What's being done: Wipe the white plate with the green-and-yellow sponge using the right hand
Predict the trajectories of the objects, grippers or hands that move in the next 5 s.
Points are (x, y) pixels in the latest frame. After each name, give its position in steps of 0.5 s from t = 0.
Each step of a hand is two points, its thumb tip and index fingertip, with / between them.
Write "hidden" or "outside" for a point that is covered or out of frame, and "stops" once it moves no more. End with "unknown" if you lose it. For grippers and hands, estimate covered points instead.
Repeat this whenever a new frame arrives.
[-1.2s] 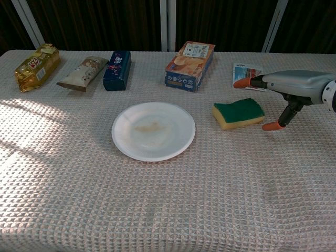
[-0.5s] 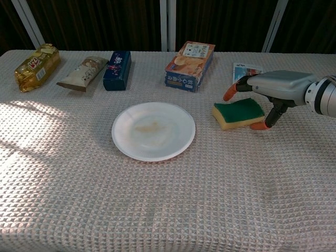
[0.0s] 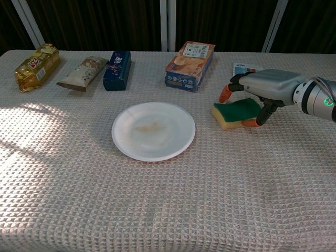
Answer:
green-and-yellow sponge: (238, 113) (234, 100) (182, 97) (151, 113) (148, 118) (151, 119) (156, 118) (162, 119) (159, 111) (160, 102) (182, 101)
right robot hand: (243, 123)/(221, 101) (236, 109)/(221, 94) (188, 102)/(169, 91) (158, 116)/(140, 106) (156, 120)/(138, 110) (159, 121)/(141, 111) (164, 119)/(146, 109) (170, 122)/(152, 111) (167, 113)/(149, 102) (168, 105)/(149, 94) (189, 105)/(169, 95)

